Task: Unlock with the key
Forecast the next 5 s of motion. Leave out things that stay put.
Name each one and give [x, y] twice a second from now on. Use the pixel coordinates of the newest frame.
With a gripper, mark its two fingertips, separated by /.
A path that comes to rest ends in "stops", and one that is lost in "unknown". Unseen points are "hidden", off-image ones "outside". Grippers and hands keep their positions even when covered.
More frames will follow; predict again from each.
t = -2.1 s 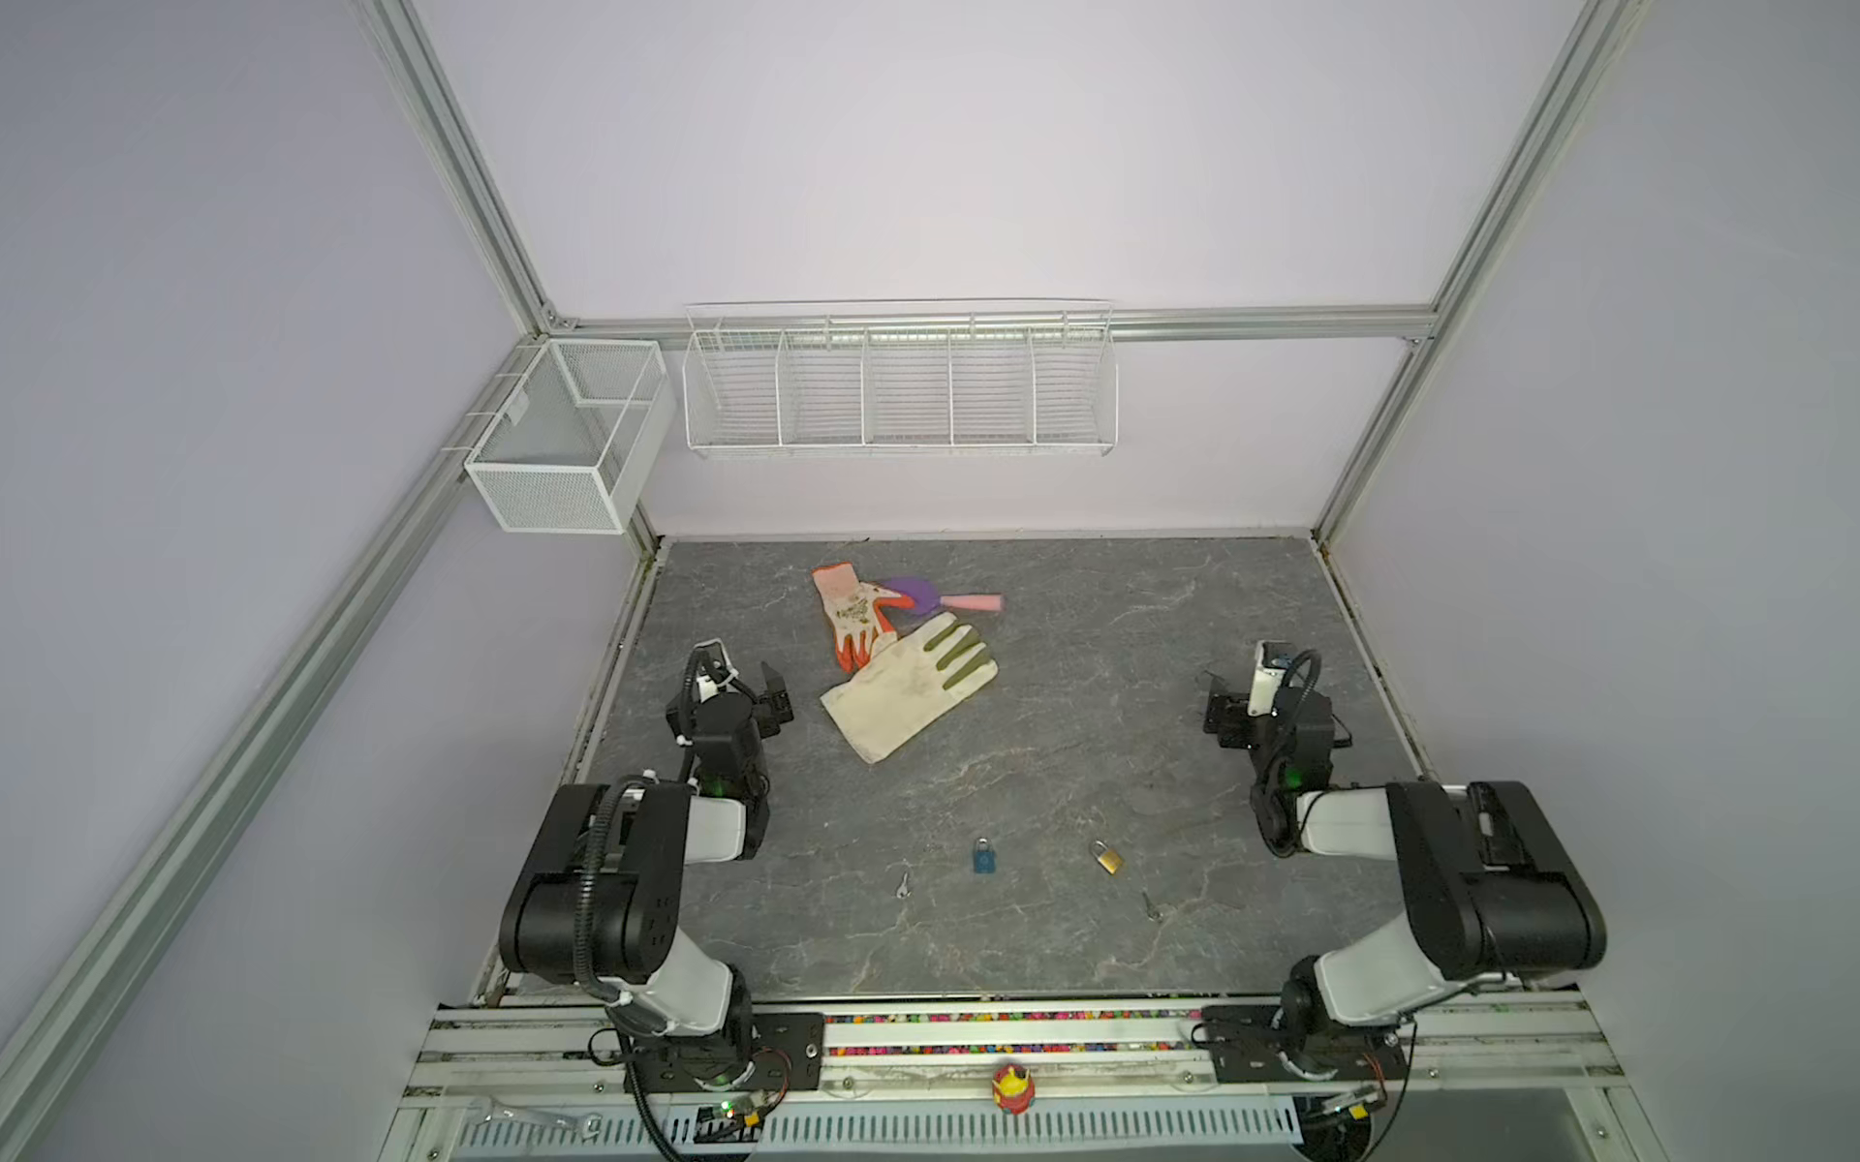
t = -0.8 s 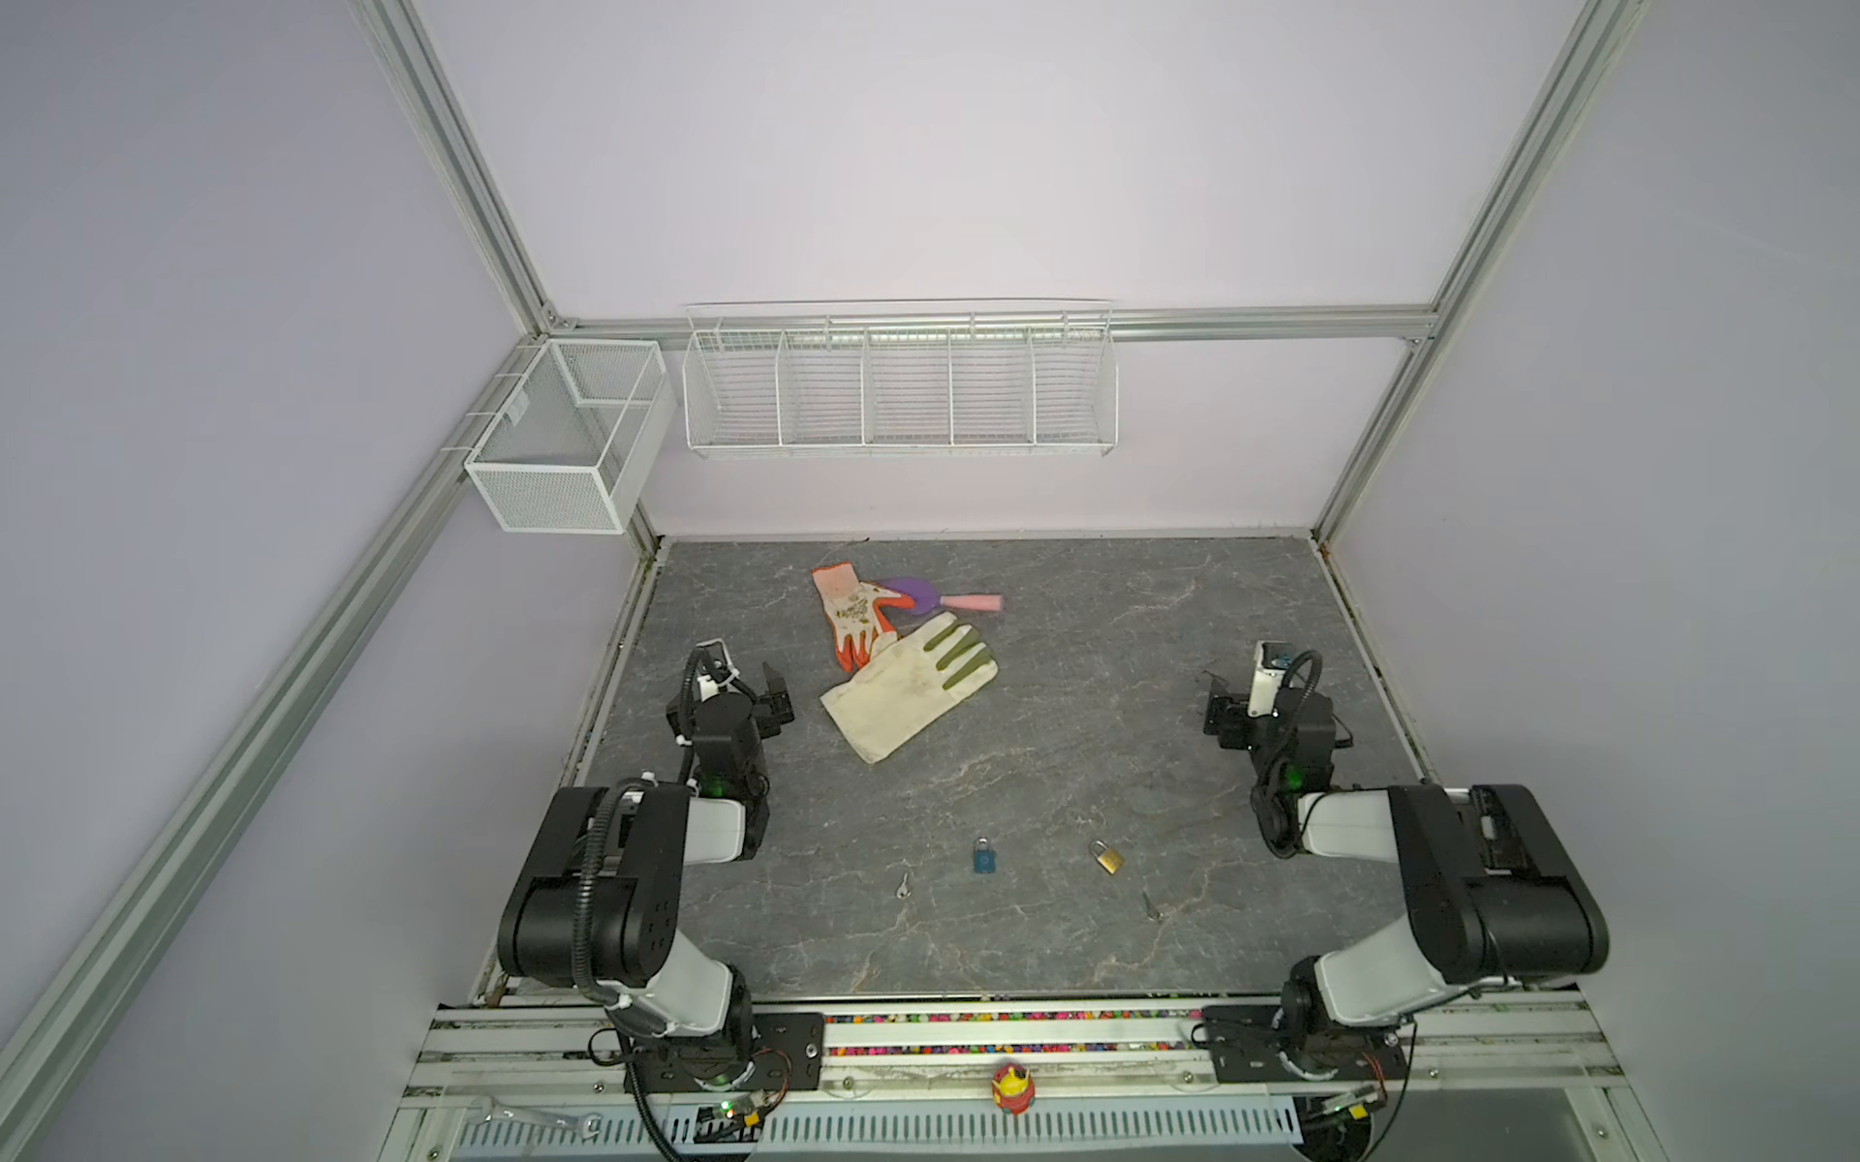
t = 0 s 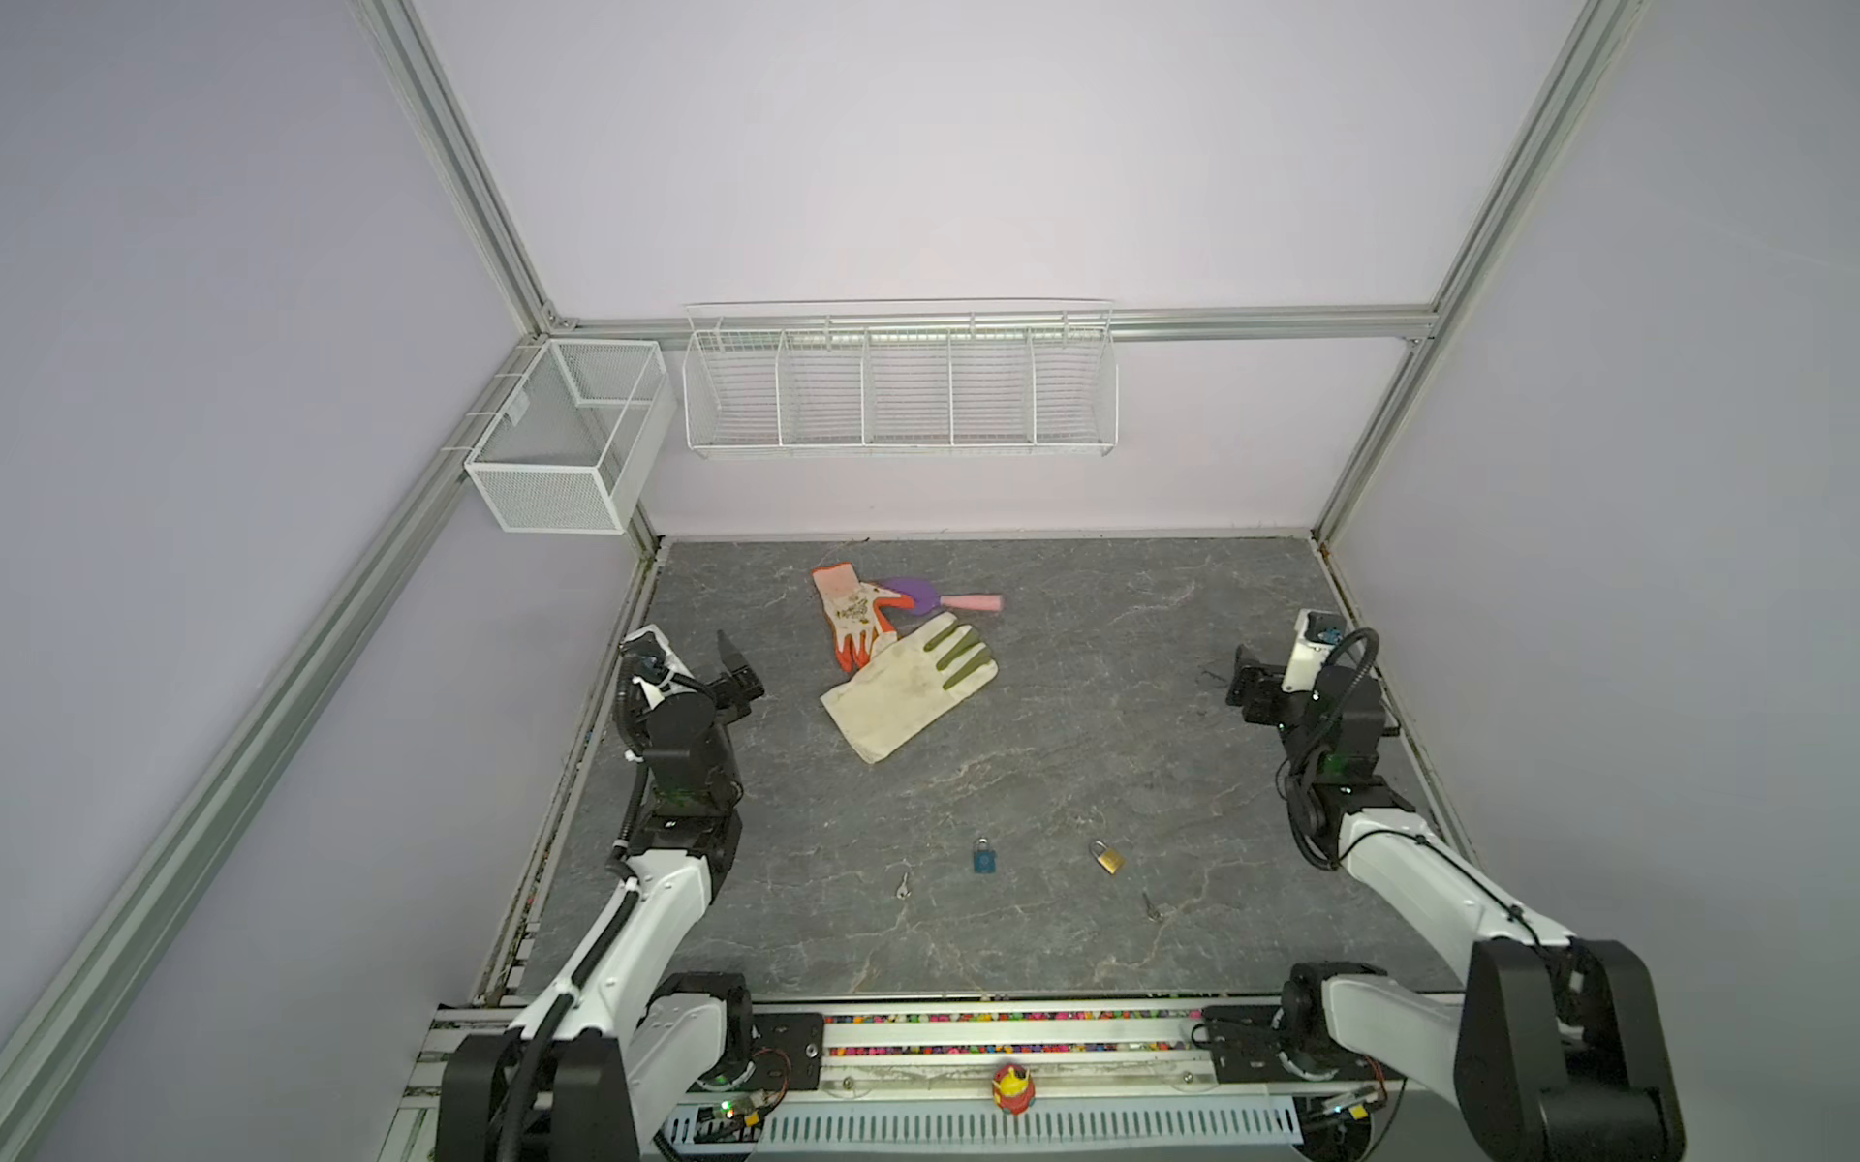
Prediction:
small silver key: [1151, 906] [1151, 906] [1151, 906] [1151, 906] [1151, 906] hidden hidden hidden [1075, 802] [1028, 764] [1023, 761]
robot's left gripper: [643, 673]/[721, 637] [672, 706]/[731, 654] [786, 731]/[844, 696] [902, 776]/[966, 769] [938, 789]/[1001, 782] [947, 802]/[1012, 795] [949, 798]/[1014, 791] [950, 794]/[1014, 786] [954, 775]/[1010, 765] [1001, 755]/[1036, 750] [1017, 747]/[1029, 745]
robot's right gripper: [1241, 649]/[1309, 658] [1247, 670]/[1307, 700] [1171, 739]/[1236, 755] [1142, 869]/[1215, 878] [1147, 900]/[1185, 904] [1149, 914]/[1171, 915] [1153, 916]/[1166, 916] [1153, 914]/[1157, 914] [1097, 821]/[1100, 821] [1033, 771]/[1036, 771] [1030, 767]/[1032, 768]

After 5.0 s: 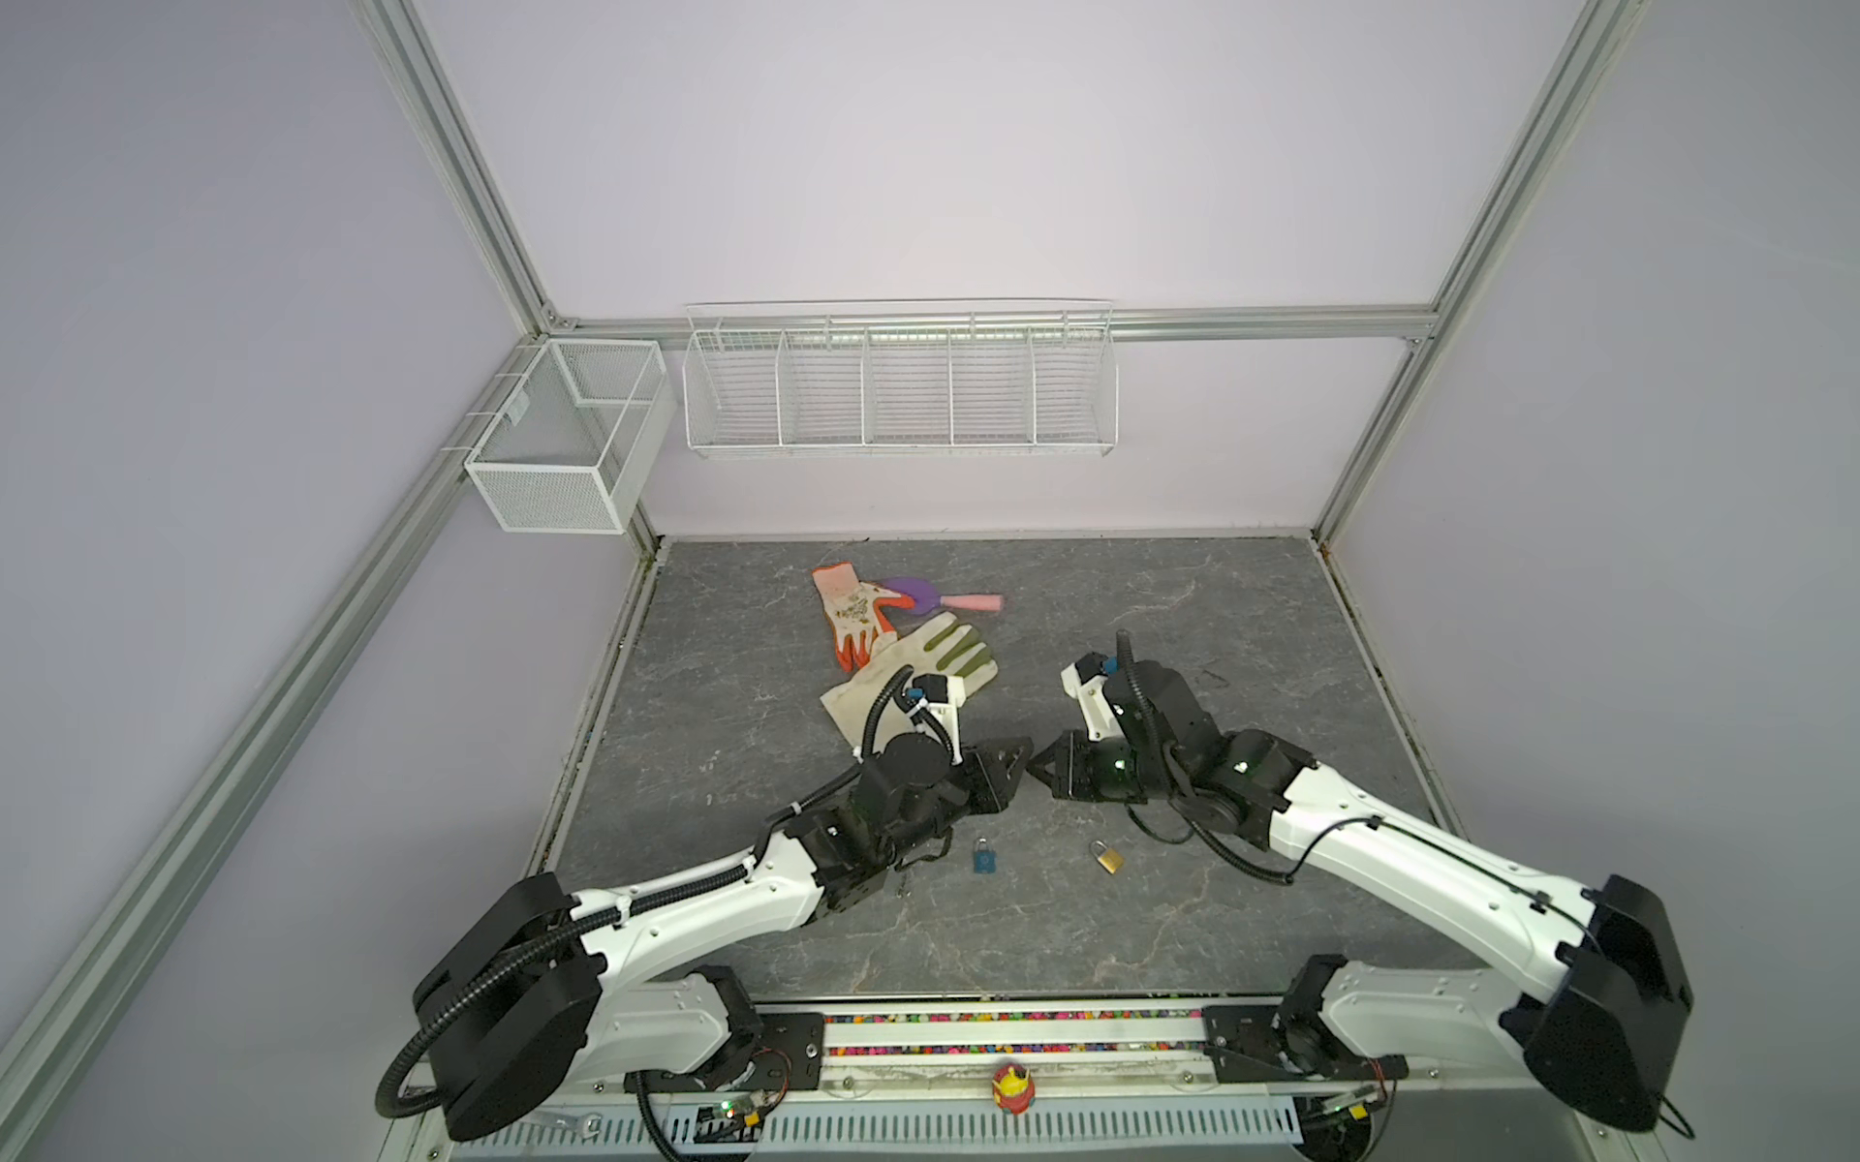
small silver key: [1023, 761] [1023, 761] [1026, 737] [1031, 676] [1050, 674] [1055, 674] [1057, 676] [1057, 678] stops
robot's left gripper: [1016, 747]/[1030, 744] [1023, 744]/[1025, 743] [1020, 734]/[1022, 734] [1019, 669]/[1021, 670] [1047, 674]/[1049, 676] [1052, 673]/[1054, 674] [1053, 671]/[1054, 673] [1054, 674]/[1055, 676] [1055, 674]/[1056, 676] [1056, 674]/[1057, 676] [1041, 656]/[1062, 675]
robot's right gripper: [1030, 767]/[1032, 768] [1031, 767]/[1034, 767] [1038, 751]/[1061, 754] [1060, 704]/[1072, 701] [1046, 695]/[1049, 688] stops

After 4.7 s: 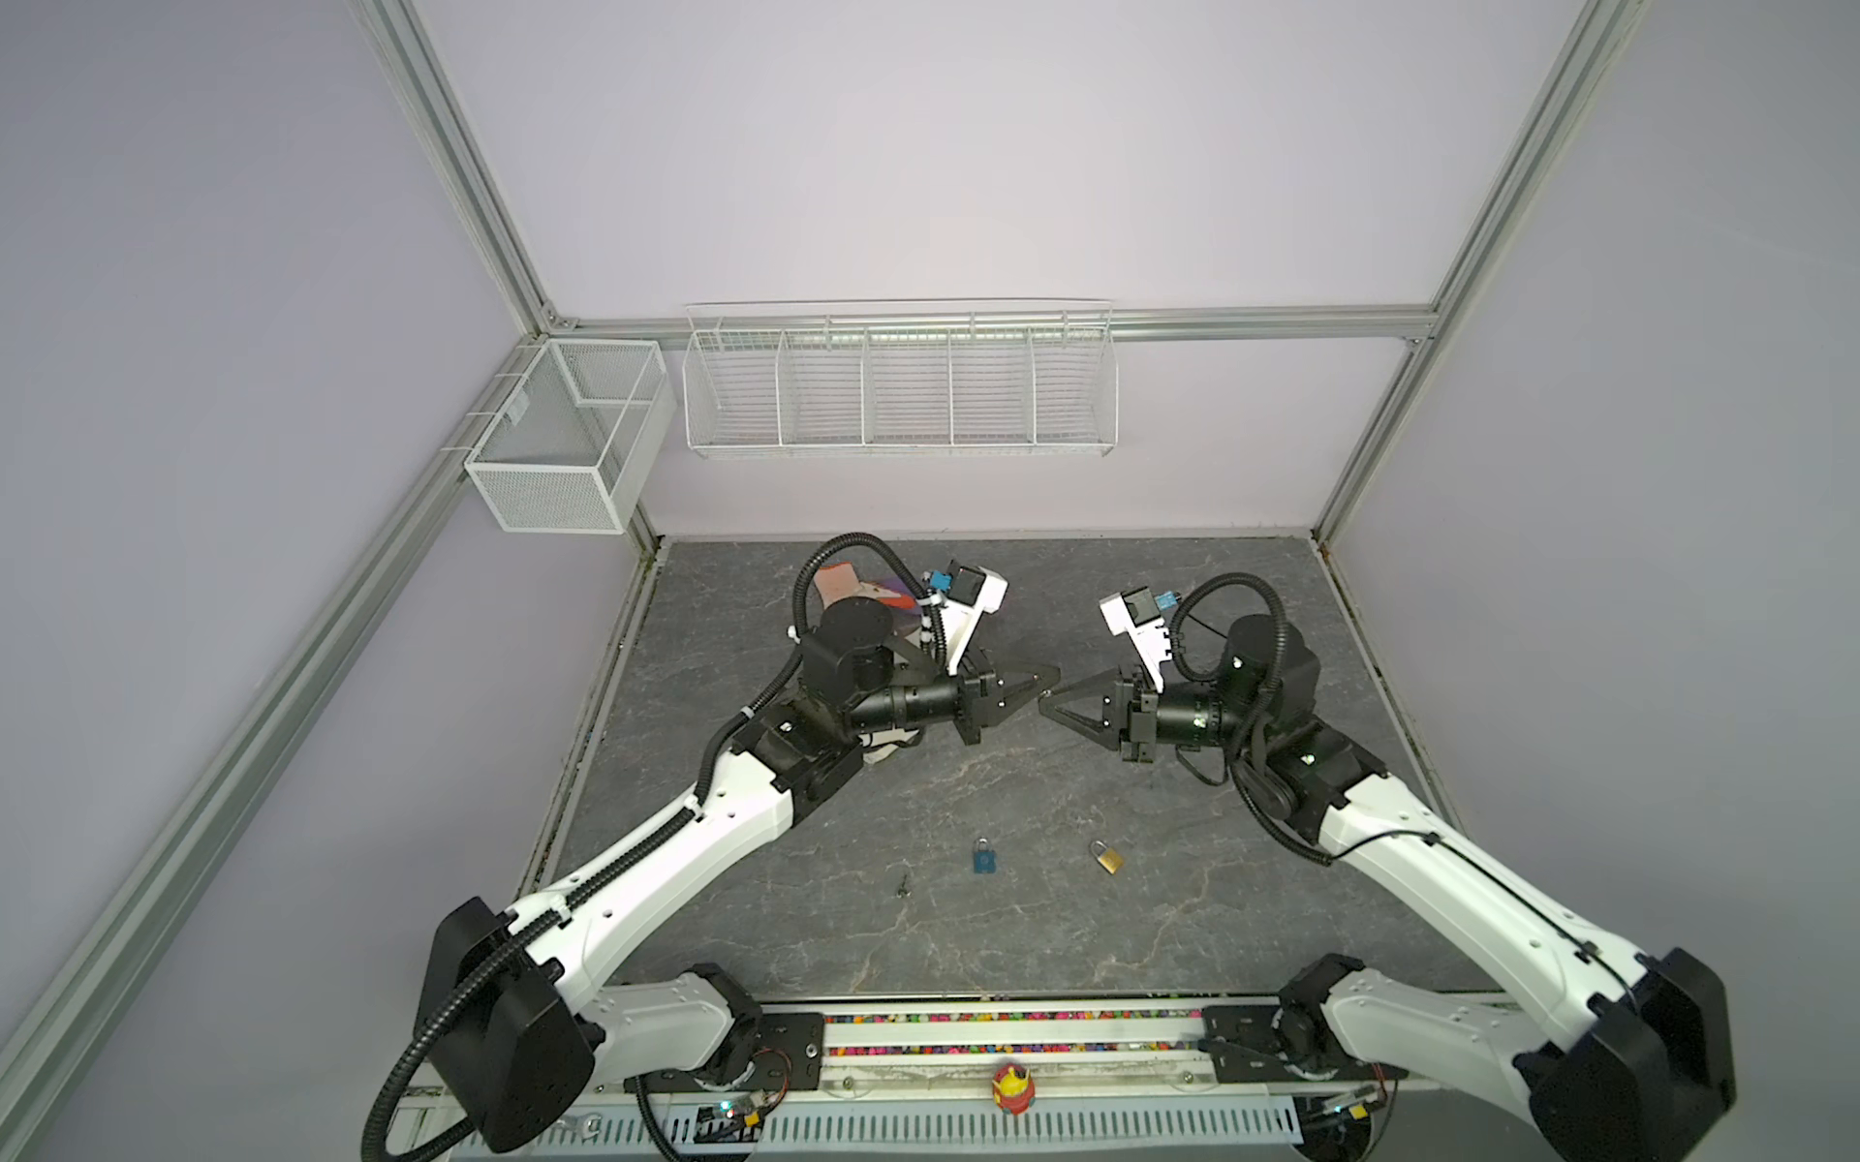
small silver key: [1046, 691] [1069, 691] [1098, 699] [1124, 700] [1148, 692] [1164, 688] [1175, 687] [1184, 684] stops
robot's left gripper: [1055, 674]/[1056, 675] [1021, 644]/[1051, 655] [1032, 777]/[1071, 769] [1074, 862]/[1114, 851] [1099, 865]/[1141, 855] [1094, 867]/[1136, 859] [1101, 856]/[1143, 852] [1097, 853]/[1140, 852] [1100, 848]/[1145, 852] [1094, 851]/[1141, 859] [1088, 853]/[1134, 862]
robot's right gripper: [1038, 706]/[1039, 704] [1063, 703]/[1064, 702] [1097, 716]/[1099, 716] [1123, 717]/[1125, 717] [1147, 704]/[1149, 705] [1160, 699]/[1162, 700] [1170, 706]/[1171, 707] [1177, 700]/[1179, 701] [1184, 698]/[1186, 699] stops

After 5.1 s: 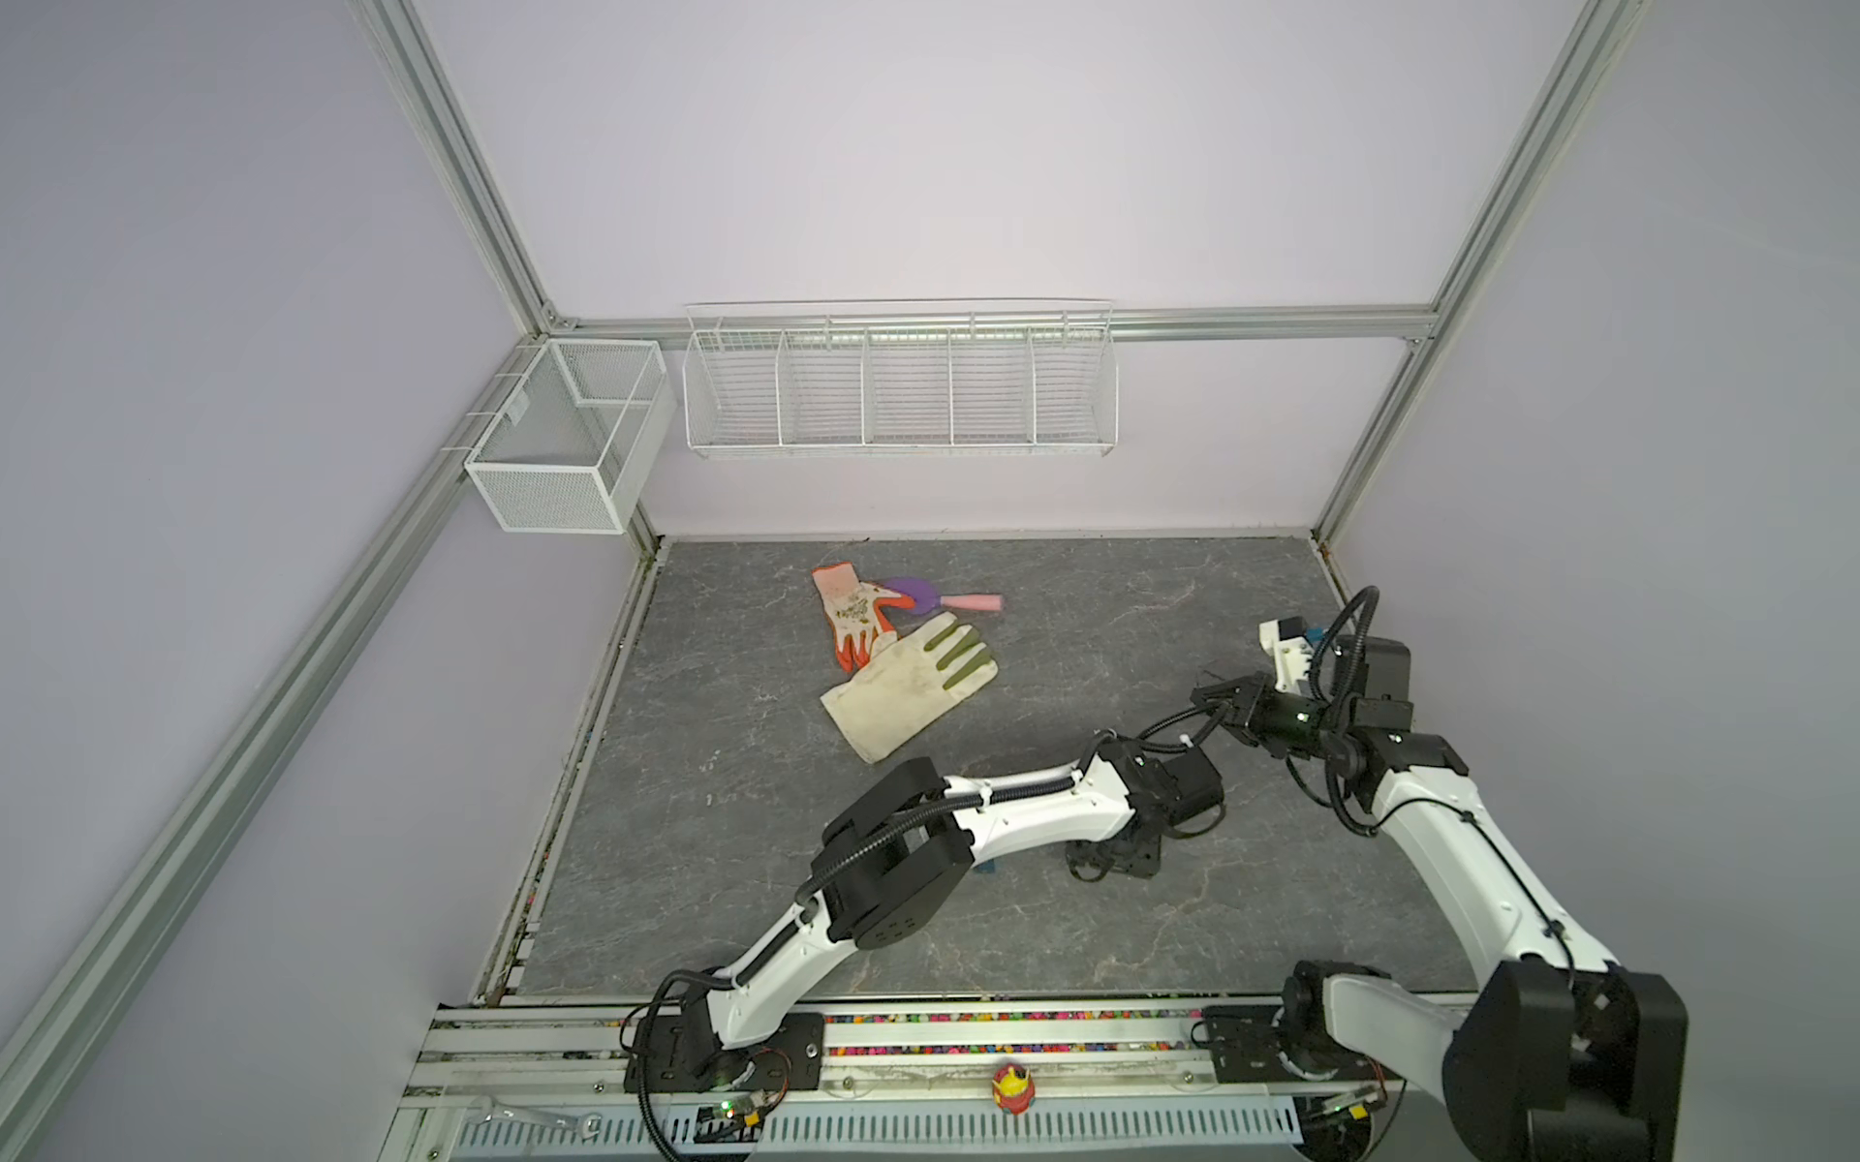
small silver key: [1197, 680] [1197, 680] [1197, 680] [1197, 680] [1197, 680] [1197, 680] [1197, 680] [1172, 699] [1129, 730] [1087, 761] [1051, 752]
robot's left gripper: [1086, 855]/[1129, 863] [1081, 858]/[1120, 867] [1087, 860]/[1120, 868] [1087, 861]/[1116, 867] [1075, 860]/[1104, 865] [1074, 861]/[1100, 867] [1076, 862]/[1096, 867] [1077, 859]/[1095, 863] [1051, 792]/[1070, 792] [1021, 720]/[1038, 715] [1022, 713]/[1038, 707]
robot's right gripper: [1192, 696]/[1193, 697] [1191, 696]/[1193, 697] [1191, 695]/[1193, 697] [1191, 695]/[1193, 697] [1191, 695]/[1193, 697] [1191, 695]/[1193, 697] [1191, 695]/[1193, 697] [1191, 696]/[1193, 697] [1184, 714]/[1187, 716] [1086, 774]/[1088, 775] [1035, 748]/[1037, 749]

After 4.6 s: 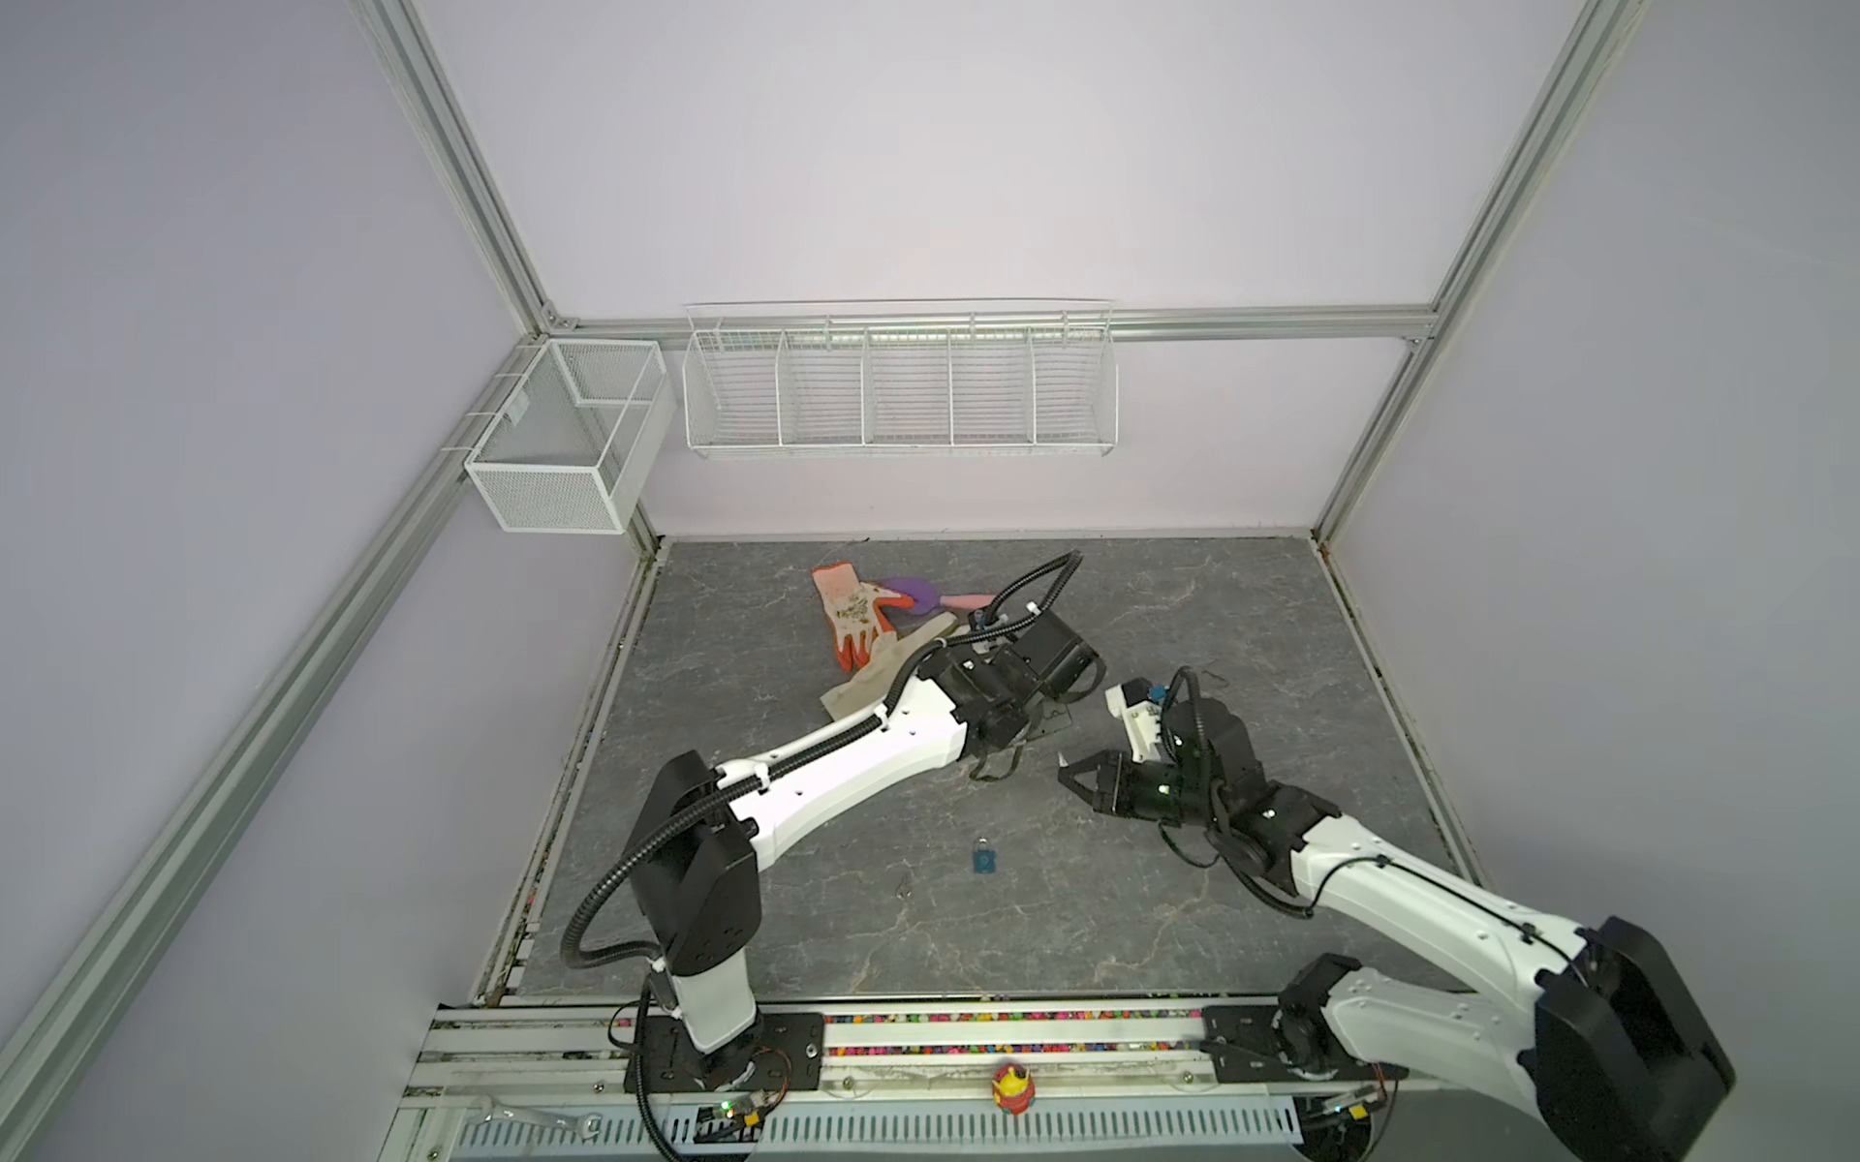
small silver key: [1061, 761] [1048, 748] [1035, 735] stops
robot's right gripper: [1060, 774]/[1063, 775] [1031, 746]/[1032, 747] [1031, 745]/[1033, 745] stops

